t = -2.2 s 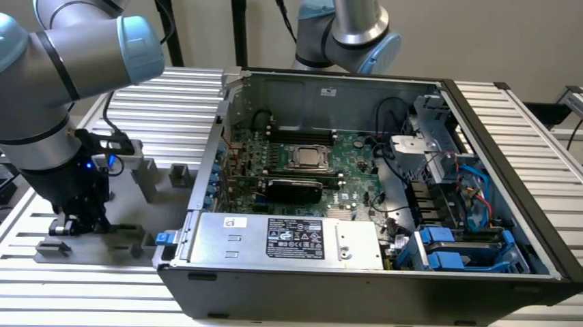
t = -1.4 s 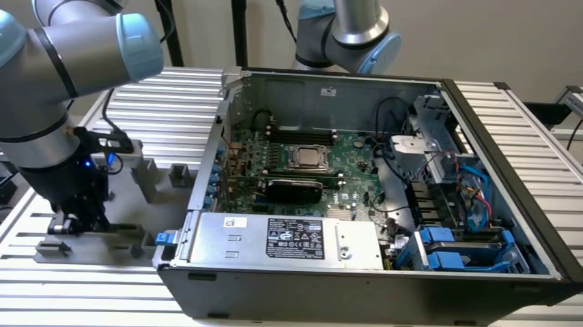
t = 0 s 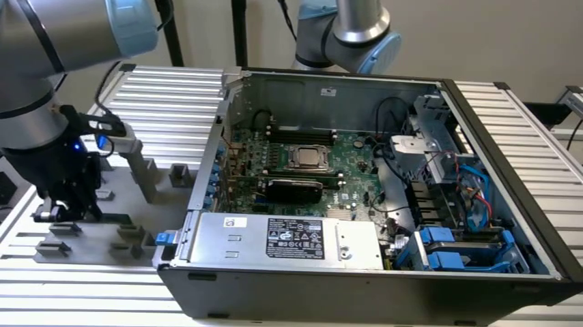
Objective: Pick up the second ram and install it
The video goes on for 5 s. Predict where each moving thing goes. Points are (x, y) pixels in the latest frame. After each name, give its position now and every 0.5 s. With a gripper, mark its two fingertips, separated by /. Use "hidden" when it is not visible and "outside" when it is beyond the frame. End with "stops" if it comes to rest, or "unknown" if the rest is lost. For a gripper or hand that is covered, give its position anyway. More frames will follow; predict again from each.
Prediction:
green RAM stick: (82, 218) (77, 209) (72, 200) (68, 191) (63, 182) (60, 171) (60, 159) (66, 148) (77, 140) (90, 133) (103, 128)
gripper: (95, 218)/(94, 220) (89, 210)/(88, 212) (83, 201)/(82, 204) (78, 192)/(76, 194) (73, 182)/(72, 184) (70, 171)/(68, 173) (70, 159)/(68, 161) (77, 147)/(75, 149) (88, 138)/(87, 140) (101, 133)/(100, 135) (114, 129)/(113, 131)

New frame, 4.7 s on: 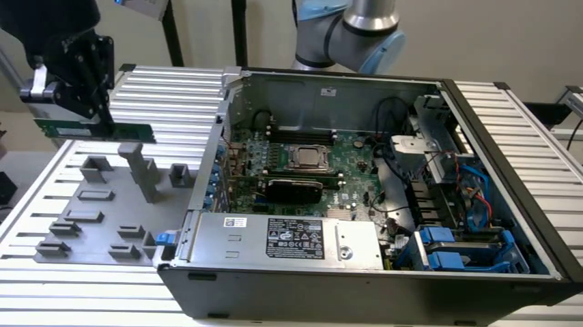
green RAM stick: (95, 131) (108, 127) (121, 123) (134, 119) (146, 116) (160, 113) (175, 110) (190, 108) (205, 107) (217, 104) (228, 101)
gripper: (107, 131)/(105, 134) (120, 128)/(118, 130) (132, 124)/(131, 126) (144, 120)/(143, 122) (157, 116)/(156, 118) (170, 113)/(170, 115) (185, 111)/(184, 113) (200, 109)/(200, 111) (215, 108)/(215, 110) (227, 105)/(227, 107) (237, 102)/(237, 103)

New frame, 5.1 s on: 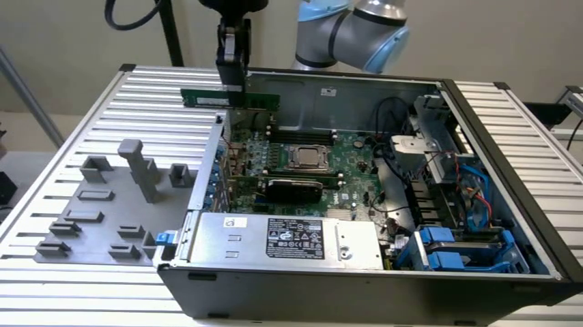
green RAM stick: (230, 100) (241, 97) (252, 95) (266, 95) (280, 97) (295, 99) (306, 100) (311, 99) (312, 101) stops
gripper: (239, 101)/(239, 103) (249, 98)/(249, 100) (261, 97)/(260, 98) (273, 97)/(273, 98) (288, 98)/(288, 99) (302, 100)/(303, 102) (312, 100)/(313, 102) (318, 99)/(318, 101) (318, 102)/(318, 104) stops

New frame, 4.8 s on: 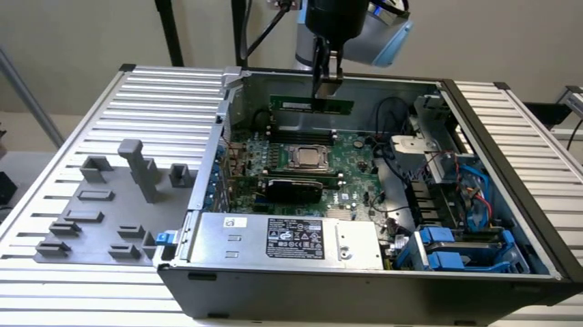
green RAM stick: (312, 105) (312, 105) (312, 105) (312, 105) (312, 105) (312, 110) (311, 114) (310, 118) (309, 123) (309, 127) (308, 131)
gripper: (317, 106)/(318, 107) (318, 106)/(318, 107) (318, 106)/(318, 107) (318, 106)/(318, 107) (318, 106)/(318, 107) (318, 110)/(319, 111) (317, 114)/(317, 116) (316, 119)/(316, 120) (315, 123)/(315, 125) (314, 127)/(315, 129) (314, 131)/(314, 133)

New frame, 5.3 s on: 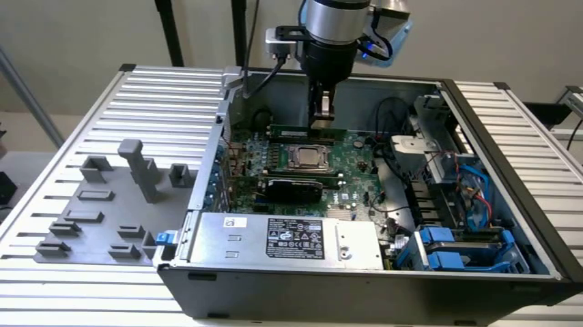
green RAM stick: (308, 134) (307, 137) (307, 141) (306, 145) (305, 149) (305, 153) (304, 157) (304, 161) (303, 165) stops
gripper: (313, 133)/(314, 135) (313, 137)/(313, 139) (312, 141)/(312, 142) (311, 145)/(312, 146) (311, 148)/(311, 150) (310, 153)/(310, 154) (310, 157)/(310, 159) (309, 162)/(309, 164) stops

